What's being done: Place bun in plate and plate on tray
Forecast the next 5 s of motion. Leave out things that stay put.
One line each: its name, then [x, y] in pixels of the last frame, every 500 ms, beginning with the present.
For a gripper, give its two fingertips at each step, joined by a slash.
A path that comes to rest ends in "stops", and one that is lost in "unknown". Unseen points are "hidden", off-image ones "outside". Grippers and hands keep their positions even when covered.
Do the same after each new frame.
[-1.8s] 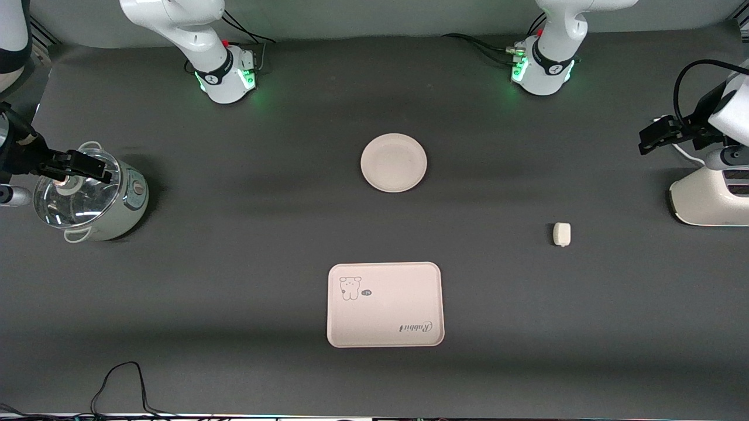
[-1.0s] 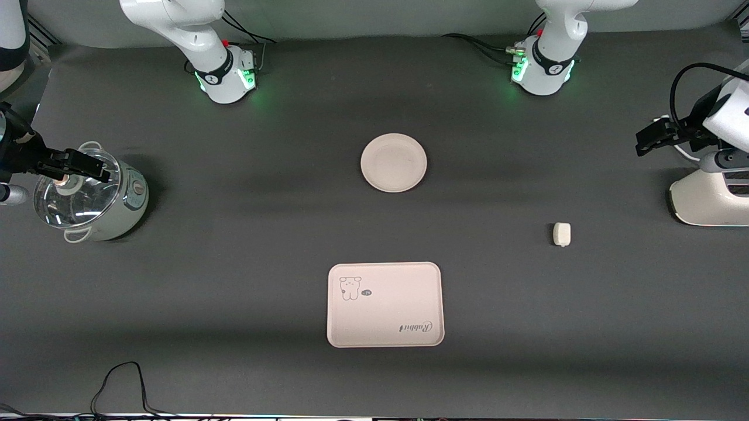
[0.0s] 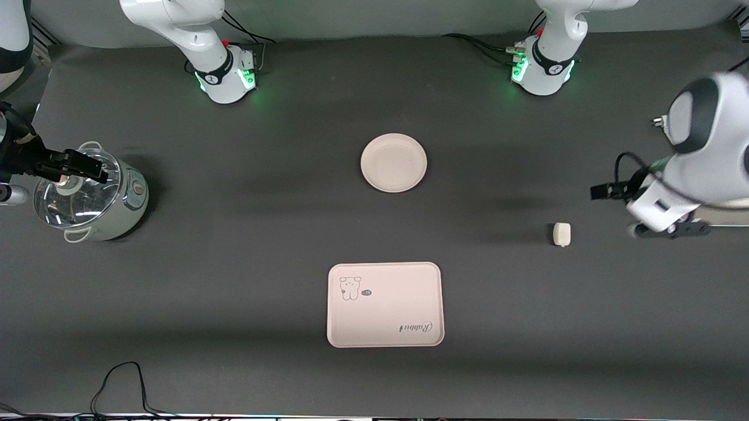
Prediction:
small white bun: [562, 234] [562, 234] [562, 234] [562, 234] [571, 229] [613, 202] [606, 161] hidden hidden hidden hidden
robot's left gripper: [595, 196]/[637, 194] [561, 229]/[596, 228] [546, 234]/[578, 234] [549, 233]/[571, 233] [557, 235]/[568, 235] [614, 192]/[632, 190] [609, 155]/[628, 153] [465, 142]/[481, 138] [392, 148]/[406, 144] [390, 160]/[402, 156] [381, 159]/[395, 155]

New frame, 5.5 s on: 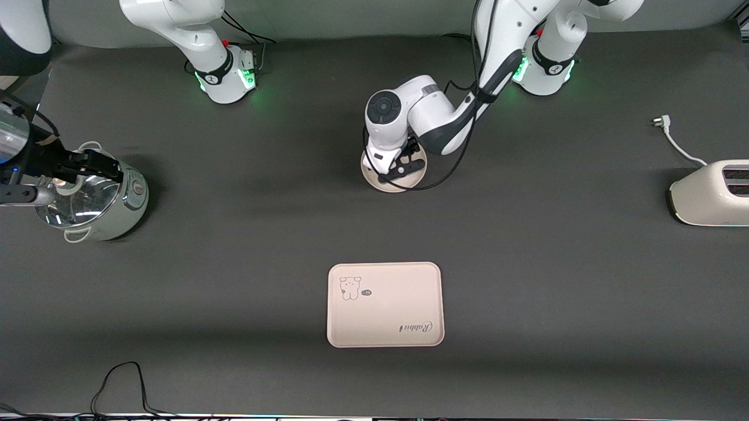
robot's left gripper: [379, 166]/[407, 156] [410, 181]/[444, 168] [493, 201]/[534, 189] [584, 207]/[631, 198] [635, 193]/[684, 185] [632, 183]/[678, 176] [632, 183]/[678, 177] [635, 186]/[681, 181] [636, 186]/[683, 182] [649, 187]/[696, 182] [650, 187]/[696, 183]
robot's right gripper: [77, 179]/[119, 178] [124, 173]/[166, 171] [251, 136]/[293, 134] [336, 99]/[374, 93] [331, 106]/[367, 99] [336, 141]/[368, 136] [346, 164]/[375, 159] [349, 169]/[374, 166] [362, 170]/[366, 169] [361, 173]/[363, 173] [357, 169]/[358, 169]

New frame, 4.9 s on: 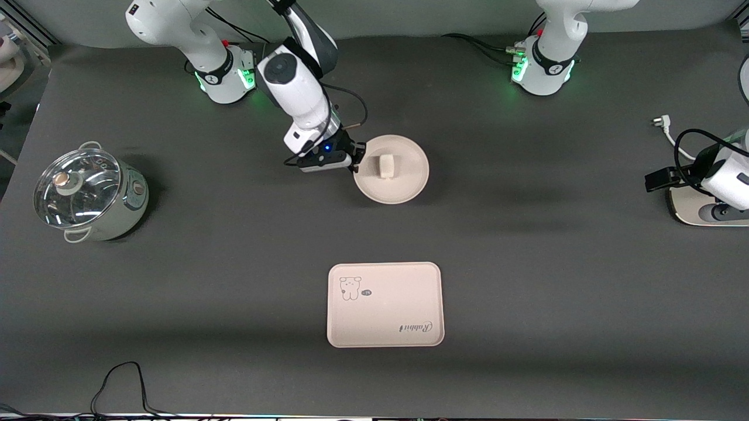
small white bun: [386, 166] [394, 195] [390, 276] [391, 299] stops
round cream plate: [391, 170] [398, 204] [396, 281] [394, 307] stops
robot's right gripper: [355, 170]/[356, 170] [359, 204]/[361, 204] [355, 277]/[356, 277] [357, 301]/[358, 302] [353, 302]/[365, 304] [331, 291]/[363, 295] [248, 252]/[286, 257] [134, 178]/[177, 178] [63, 179]/[107, 178] stops

